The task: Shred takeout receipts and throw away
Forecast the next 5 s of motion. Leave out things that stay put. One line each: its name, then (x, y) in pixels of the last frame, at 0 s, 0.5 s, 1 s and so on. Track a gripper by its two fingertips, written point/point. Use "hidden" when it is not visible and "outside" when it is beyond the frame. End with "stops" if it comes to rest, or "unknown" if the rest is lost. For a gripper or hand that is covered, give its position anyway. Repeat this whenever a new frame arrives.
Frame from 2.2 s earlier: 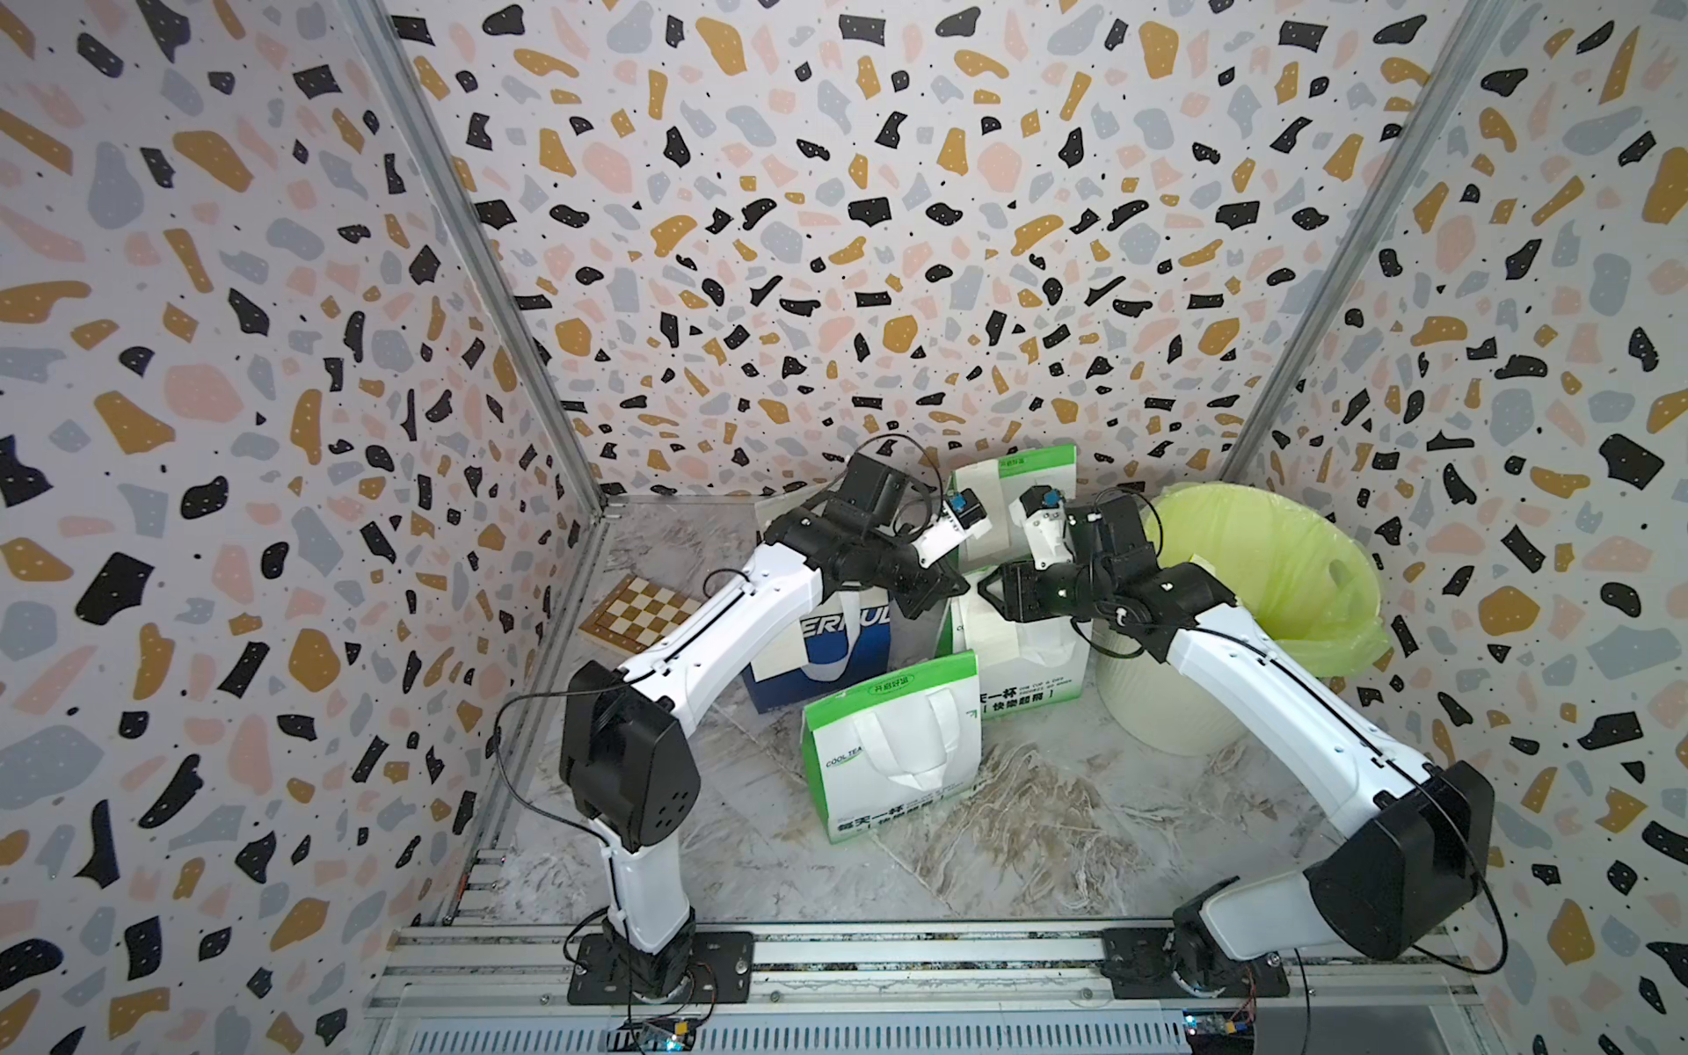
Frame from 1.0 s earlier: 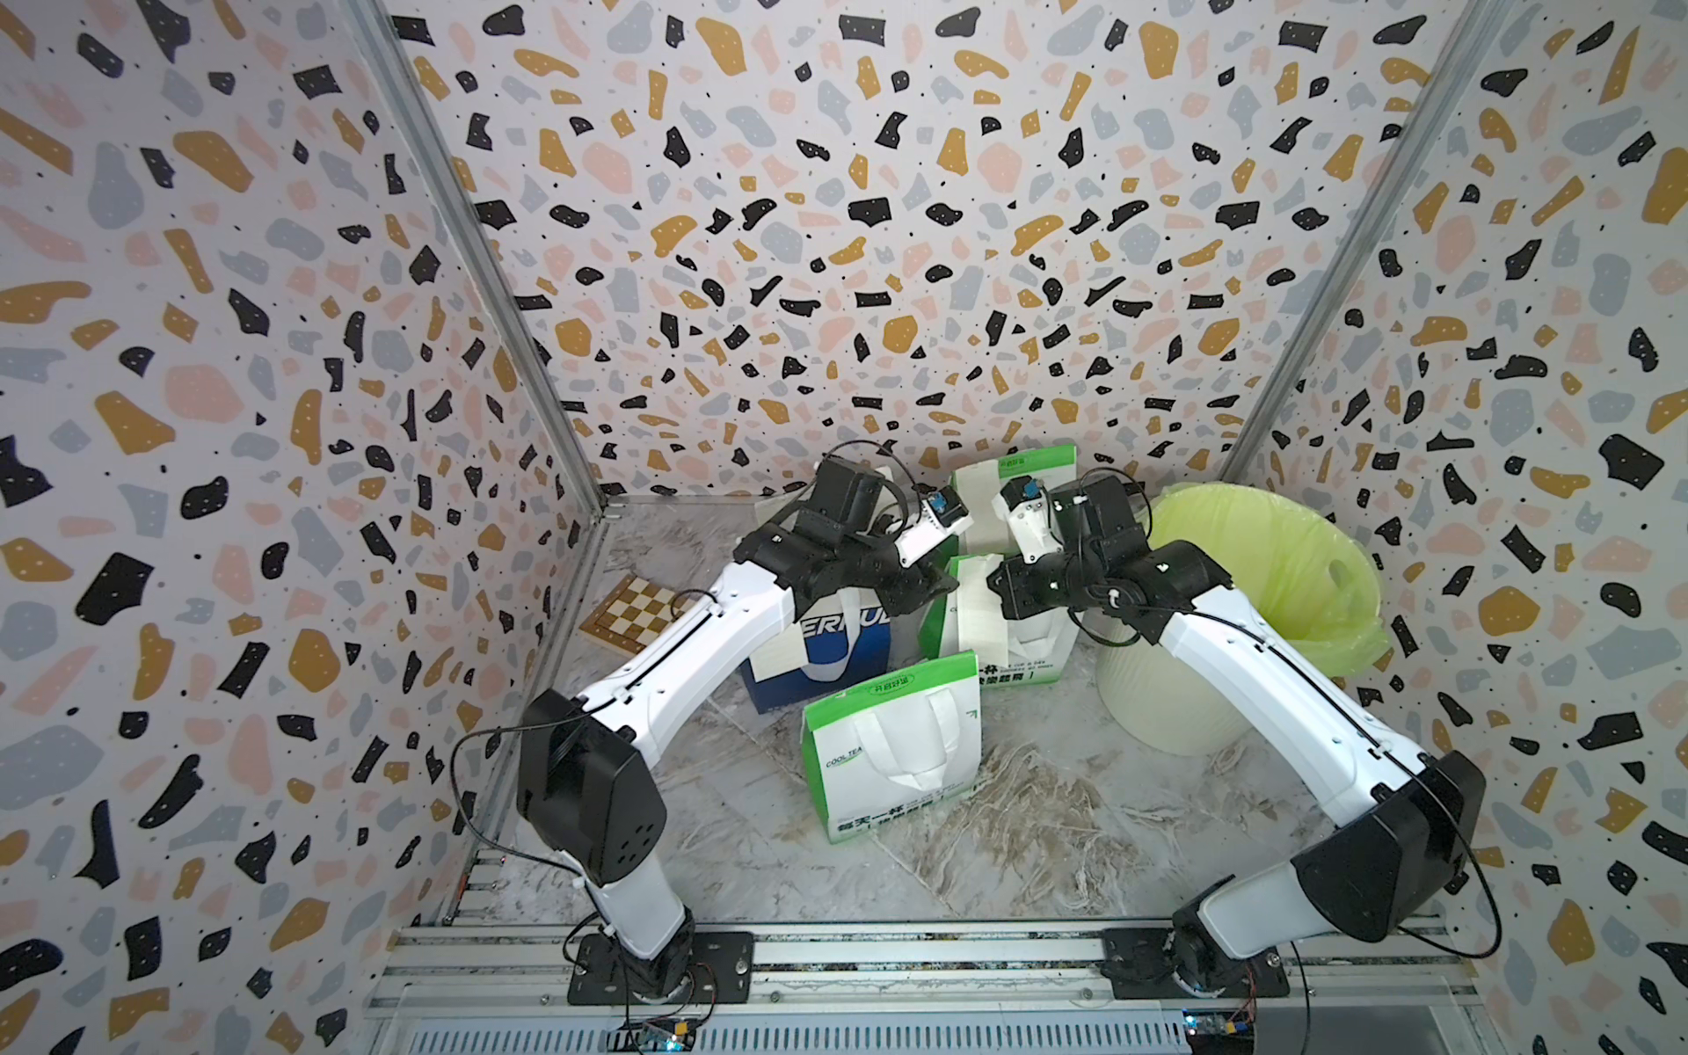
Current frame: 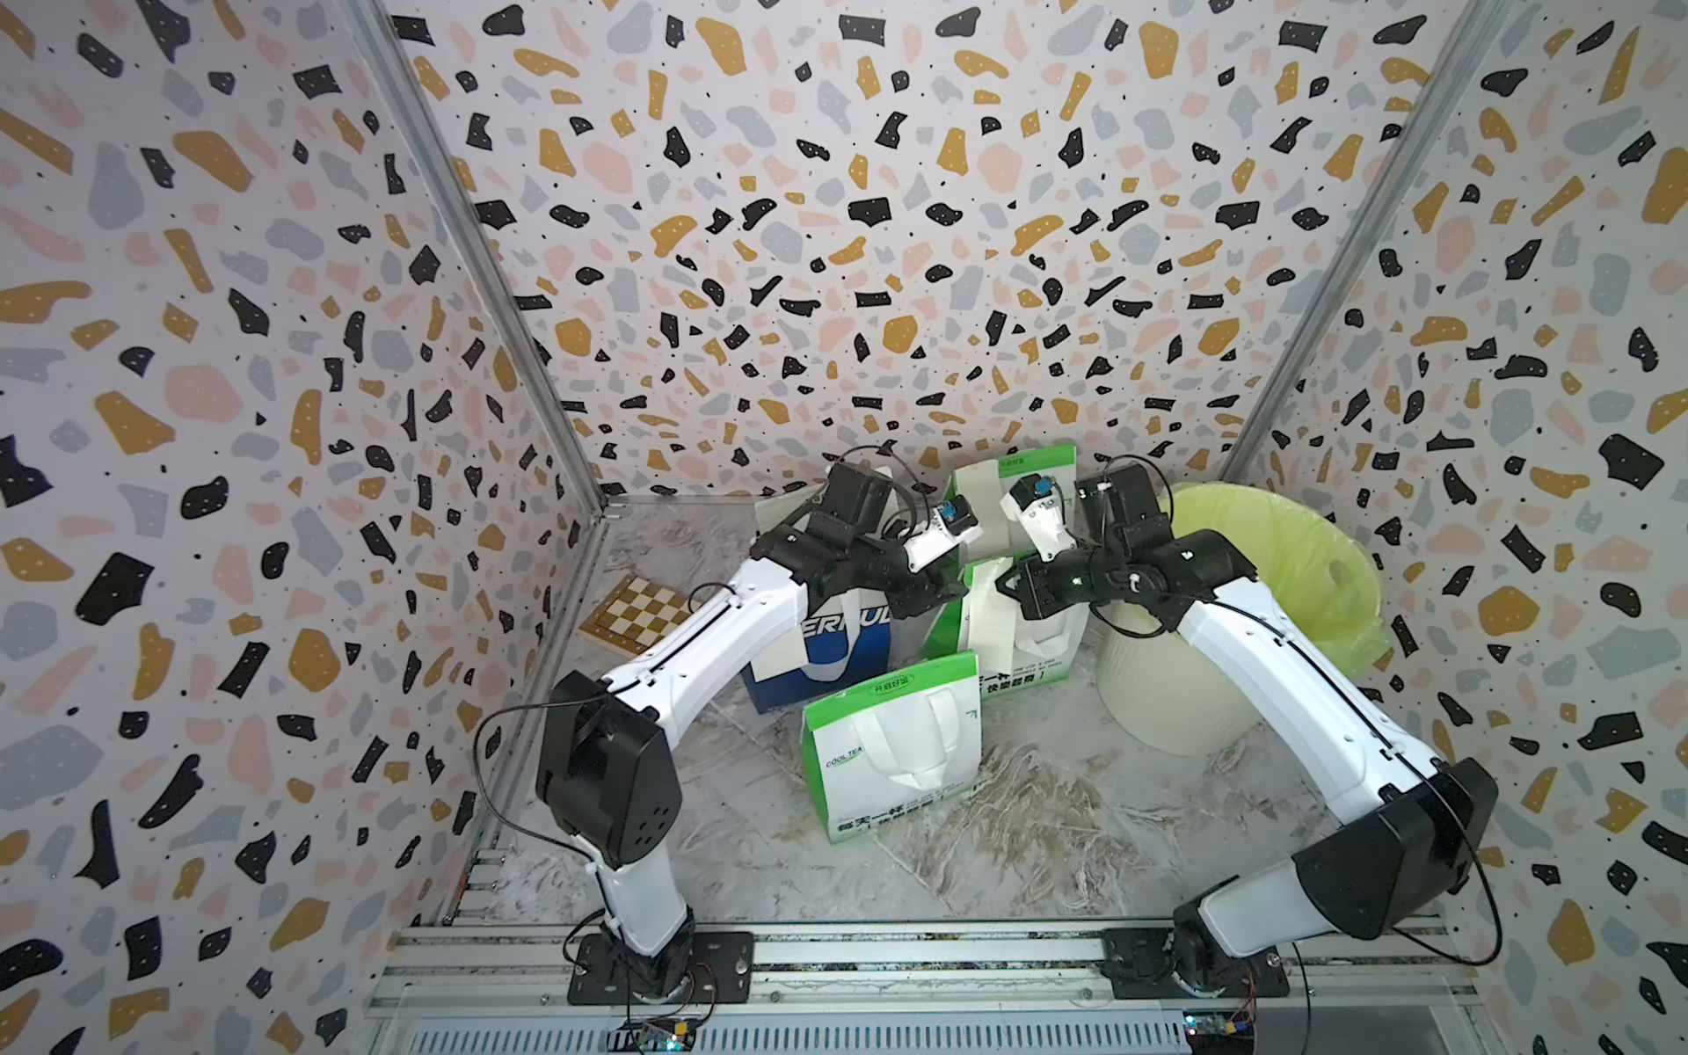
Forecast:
robot's left gripper: (955, 568)/(967, 595) (975, 592)/(980, 604) (979, 599)/(979, 600) (965, 596)/(976, 623) (940, 580)/(951, 604) (954, 575)/(954, 576) (946, 567)/(962, 594) (969, 525)/(983, 582) (1006, 557)/(1008, 612) (1008, 580)/(1010, 610) (1008, 592)/(1008, 610)
robot's right gripper: (995, 580)/(995, 580) (993, 577)/(1000, 576) (973, 579)/(984, 576) (975, 575)/(975, 575) (977, 580)/(978, 579) (955, 612)/(955, 611) (991, 604)/(992, 604) (1026, 577)/(1027, 577) (1017, 597)/(1017, 597) stops

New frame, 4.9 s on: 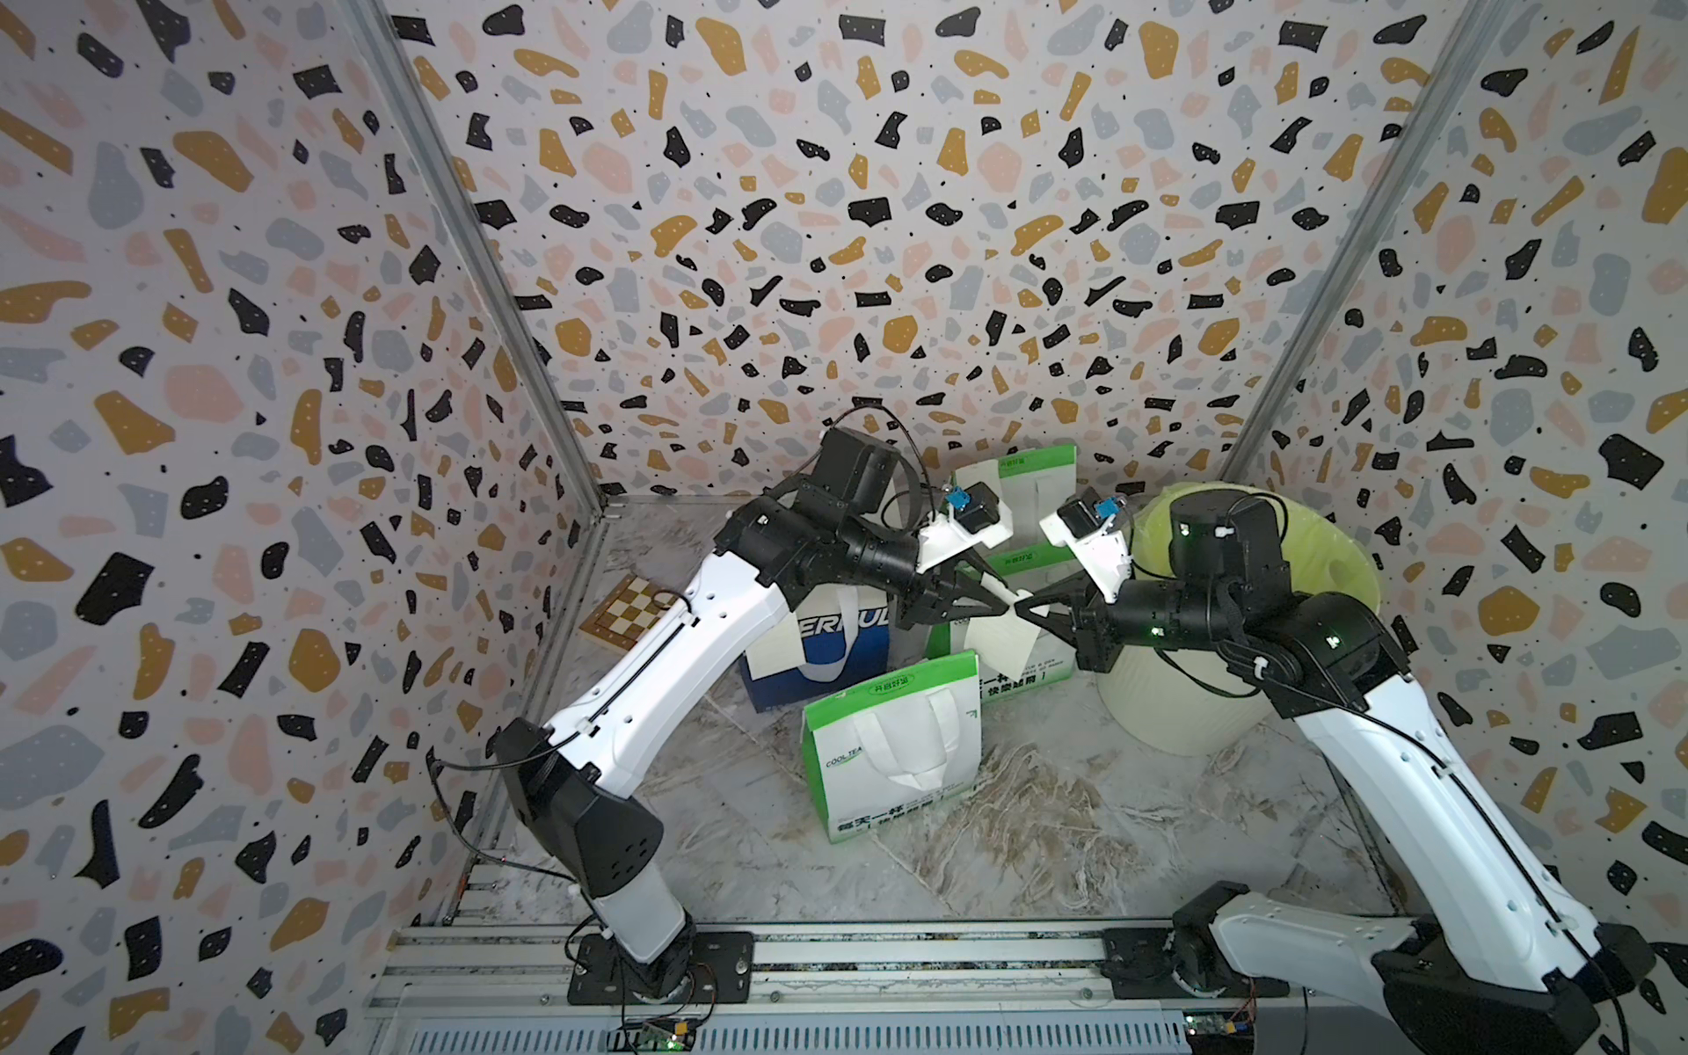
white paper receipt: (1002, 628) (1004, 630) (1004, 626) (1003, 620) (1003, 613) (987, 608) (984, 581) (985, 586) (986, 587) (980, 592) (968, 599)
robot's left gripper: (1006, 593)/(1007, 613) (1009, 600)/(1009, 601) (1006, 606)/(1006, 607) (999, 607)/(999, 609) (991, 595)/(991, 597) (948, 565)/(948, 567) (955, 558)/(955, 559) (956, 558)/(957, 560) (956, 559)/(957, 560) (956, 558)/(957, 560) (937, 562)/(937, 564)
robot's right gripper: (1012, 605)/(1013, 604) (1014, 602)/(1014, 602) (1011, 595)/(1014, 592) (1013, 591)/(1013, 590) (1043, 569)/(1044, 569) (1102, 541)/(1103, 541) (1049, 551)/(1067, 539) (1010, 568)/(1013, 565) (1003, 572)/(1010, 566) (1000, 577)/(1000, 577) (1089, 541)/(1090, 541)

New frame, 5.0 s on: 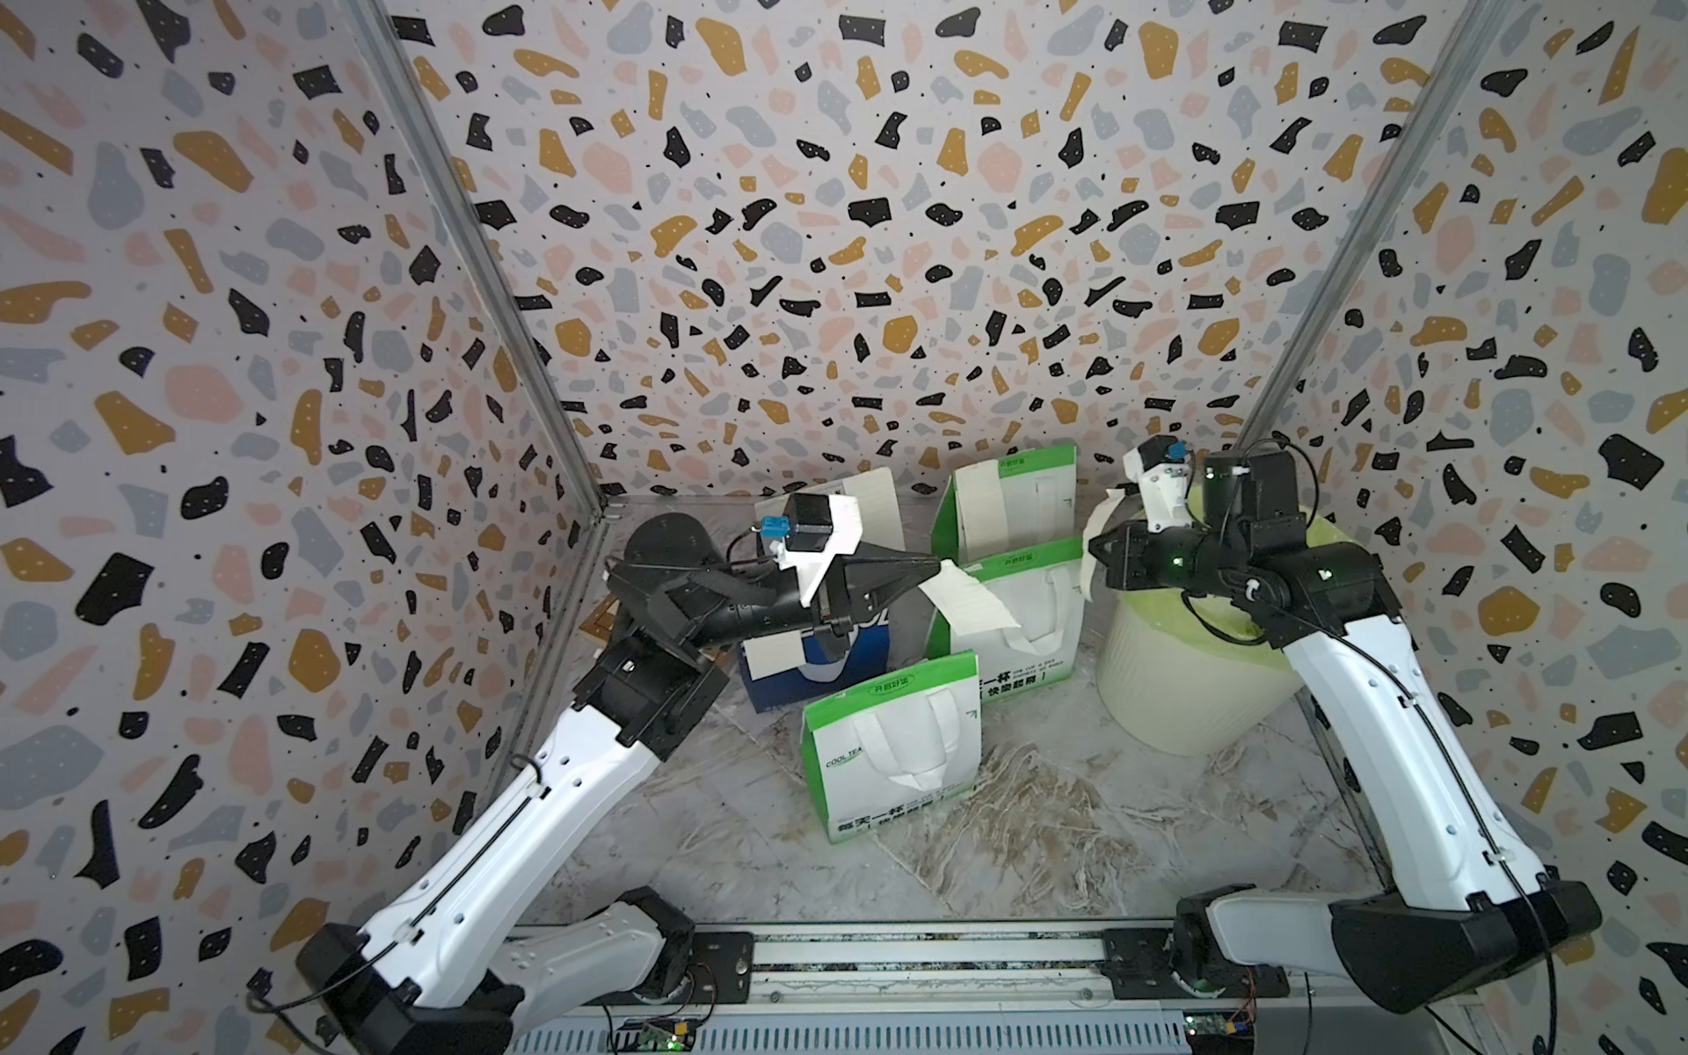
white paper receipt: (968, 599) (966, 593) (971, 592) (984, 595) (988, 590) (991, 586) (970, 591) (951, 641) (953, 657) (957, 664) (960, 673)
robot's left gripper: (937, 562)/(937, 564) (939, 559)/(939, 561) (948, 560)/(948, 561) (960, 561)/(961, 563) (956, 553)/(957, 555) (954, 551)/(954, 553) (930, 526)/(959, 617) (935, 588)/(938, 642) (946, 622)/(947, 667) (936, 610)/(940, 652) (934, 619)/(937, 655)
robot's right gripper: (1089, 541)/(1090, 541) (1227, 525)/(1228, 525) (1183, 539)/(1230, 556) (1083, 542)/(1103, 517) (1006, 596)/(1013, 558) (1014, 582)/(1014, 579) (1003, 589)/(1003, 588) (965, 639)/(965, 638) (963, 645)/(963, 645) stops

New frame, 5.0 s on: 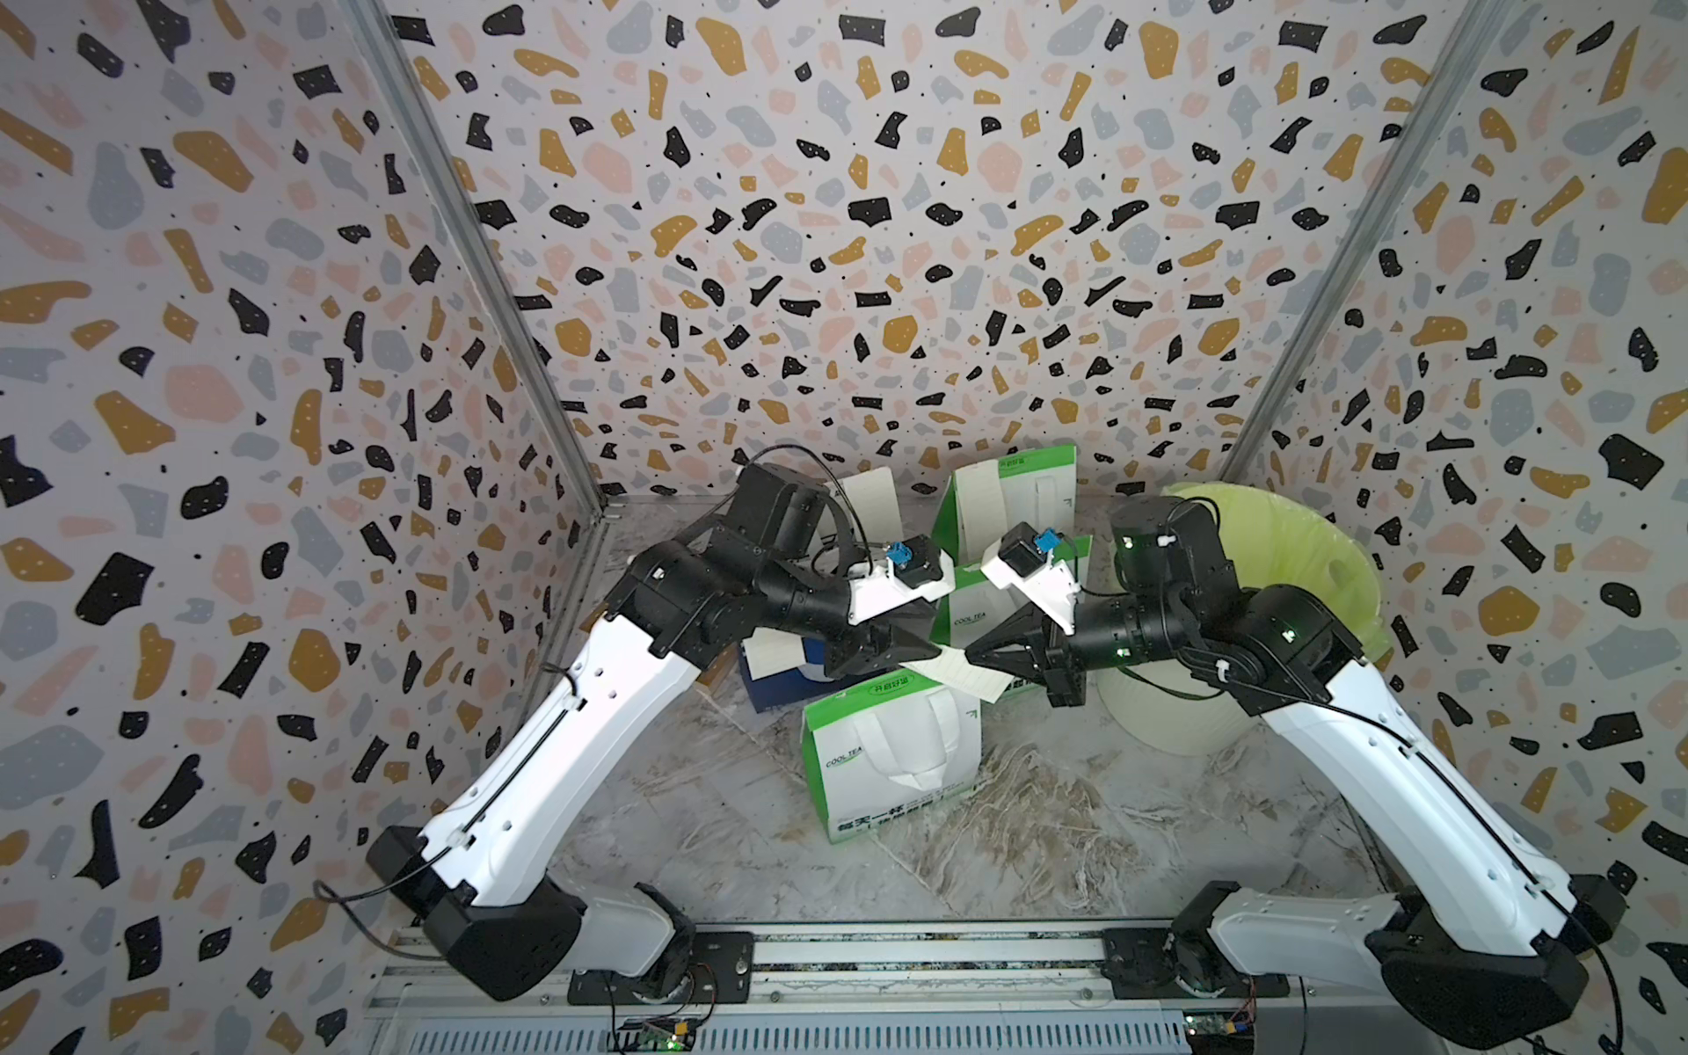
white paper receipt: (960, 673) (952, 666) (944, 659) (948, 657) (953, 657) (961, 657) (950, 641) (923, 615) (952, 620) (969, 615) (980, 605)
robot's left gripper: (934, 618)/(937, 655) (942, 642)/(942, 643) (944, 642)/(944, 644) (948, 636)/(948, 638) (949, 635)/(949, 636) (950, 634)/(950, 636) (935, 619)/(935, 621) (947, 589)/(947, 591) (978, 591)/(978, 593) (998, 597)/(998, 599) (1006, 567)/(1006, 568)
robot's right gripper: (963, 652)/(963, 652) (963, 643)/(963, 643) (955, 641)/(964, 618) (951, 638)/(955, 627) (954, 636)/(955, 632) (954, 632)/(954, 631) (984, 587)/(985, 587) (1146, 495)/(1147, 495) (1214, 545)/(1243, 558) (1141, 525)/(1174, 534) (1011, 604)/(1022, 575)

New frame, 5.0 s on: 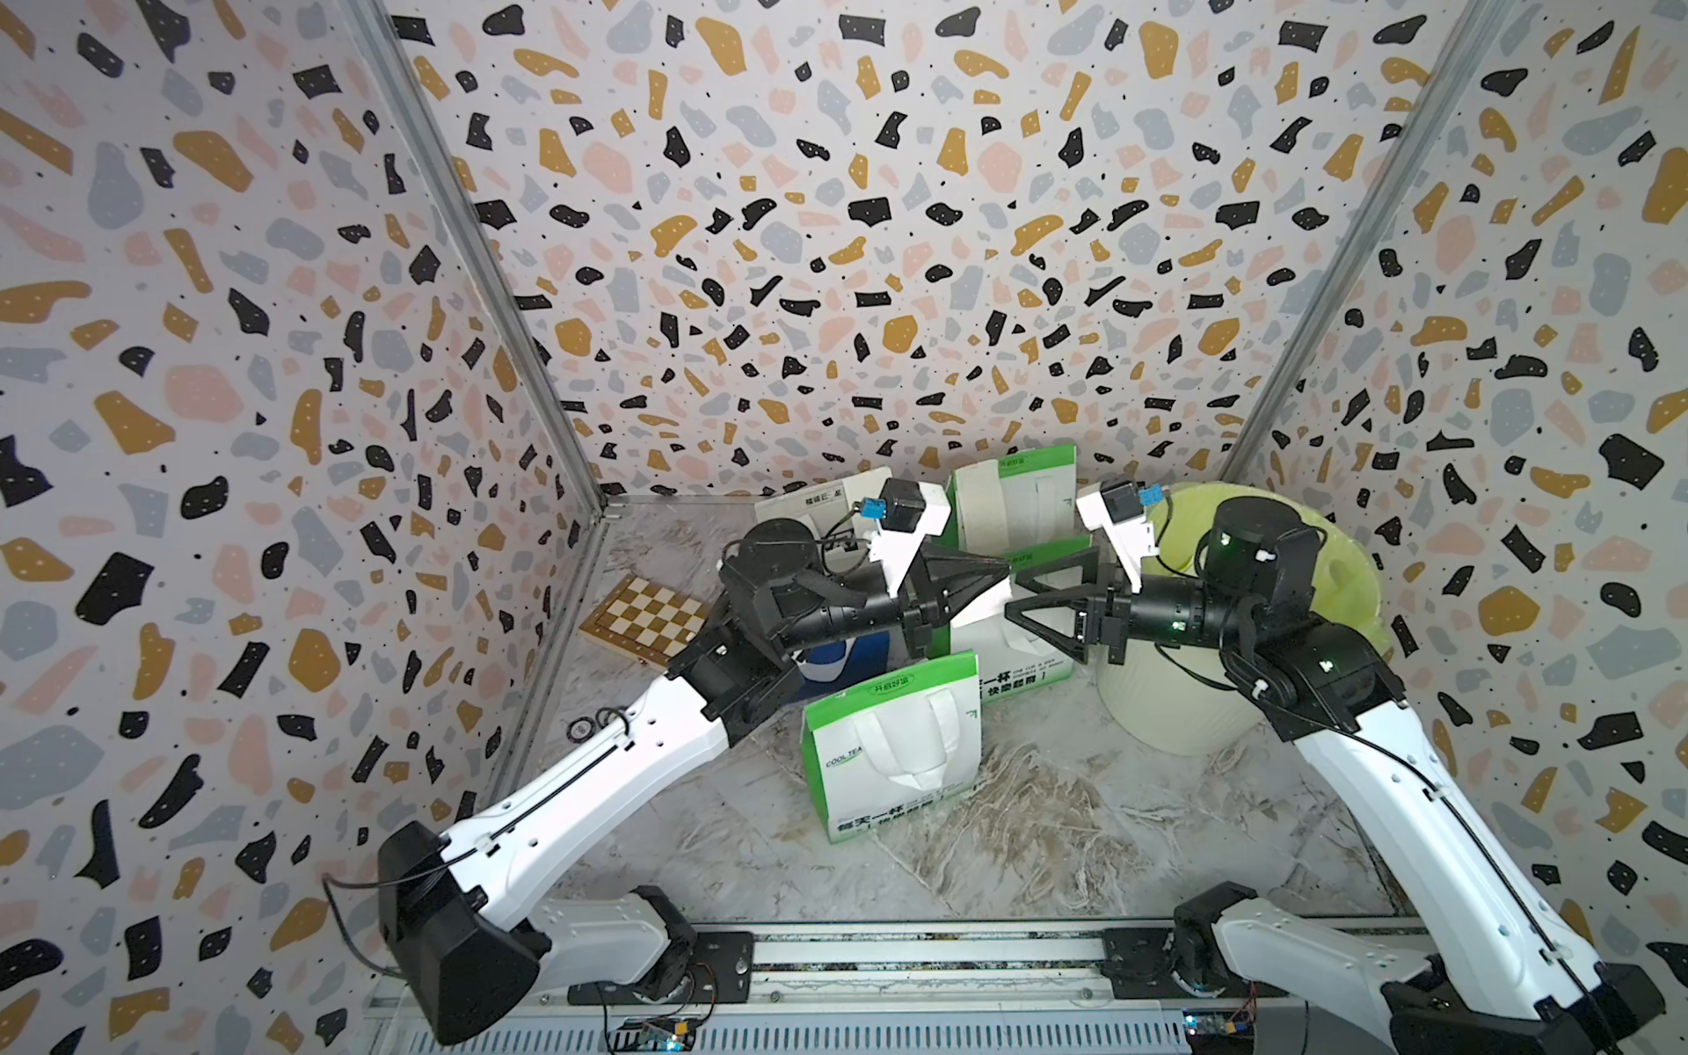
white paper receipt: (981, 604) (986, 597) (1105, 506) (1236, 560) (1227, 607) stops
white paper receipt: hidden hidden (773, 625) (773, 625) (773, 625) (774, 625) (777, 625) (800, 627) (815, 638) (826, 644) (828, 646)
robot's left gripper: (1006, 567)/(1006, 569) (1006, 569)/(1007, 571) (893, 506)/(953, 588) (782, 511)/(859, 572) (704, 531)/(784, 563) (712, 582)/(744, 592) (734, 593)/(763, 607) (777, 604)/(778, 604) (788, 618)/(788, 619) stops
robot's right gripper: (1006, 606)/(1017, 578) (992, 585)/(992, 585) (1121, 511)/(1121, 511) (1224, 560)/(1237, 567) (1174, 552)/(1212, 569) (1007, 529)/(1031, 510) (876, 580)/(902, 564) (846, 587)/(877, 568) (814, 605)/(851, 583) (805, 605)/(820, 594) (791, 612)/(810, 595)

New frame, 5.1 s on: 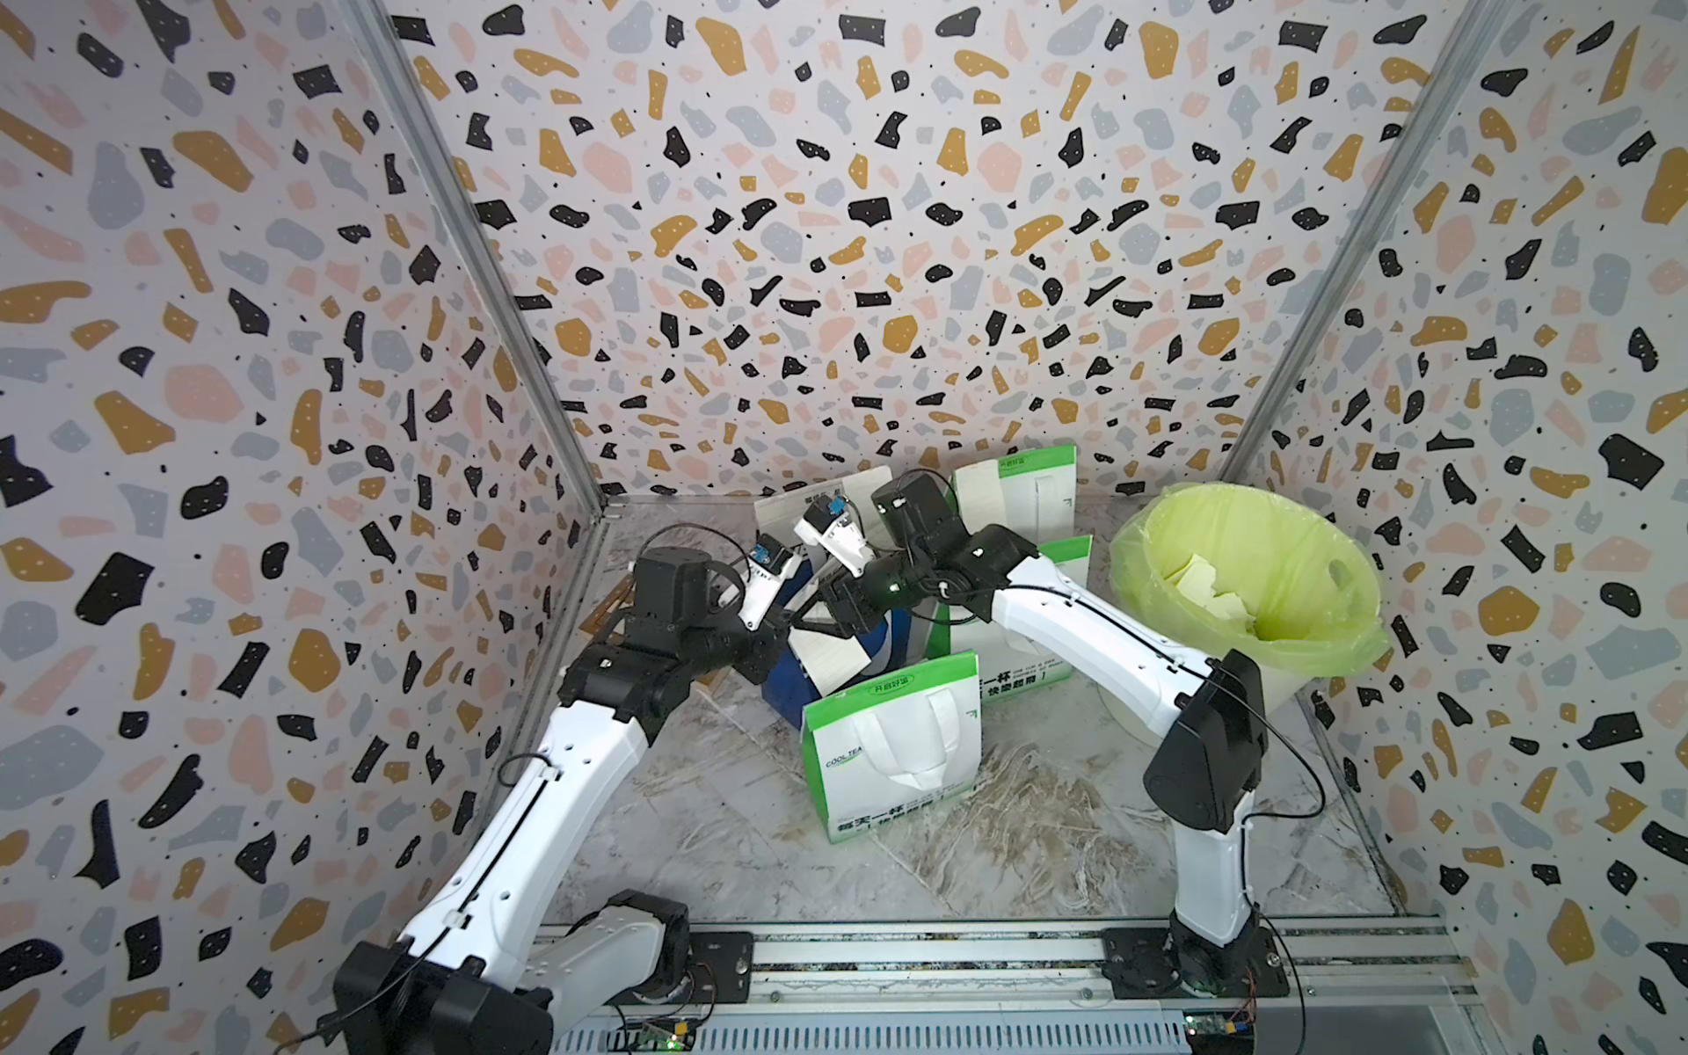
white paper receipt: (828, 646) (826, 644) (828, 638) (836, 636) (844, 636) (852, 628) (860, 630) (911, 602) (947, 589) (960, 598) (973, 607)
robot's left gripper: (793, 618)/(794, 619) (779, 610)/(799, 624) (744, 620)/(776, 641) (778, 617)/(805, 640) (793, 627)/(816, 647) (787, 628)/(810, 647) (792, 624)/(812, 640) (792, 629)/(808, 642) (771, 586)/(807, 620) (859, 547)/(890, 599) (933, 562)/(955, 599)
robot's right gripper: (791, 614)/(809, 598) (796, 608)/(797, 607) (806, 604)/(806, 603) (812, 606)/(812, 606) (809, 614)/(809, 614) (817, 593)/(817, 593) (827, 604)/(828, 603) (917, 520)/(917, 520) (940, 554)/(941, 554) (947, 560)/(947, 560) (947, 566)/(947, 566)

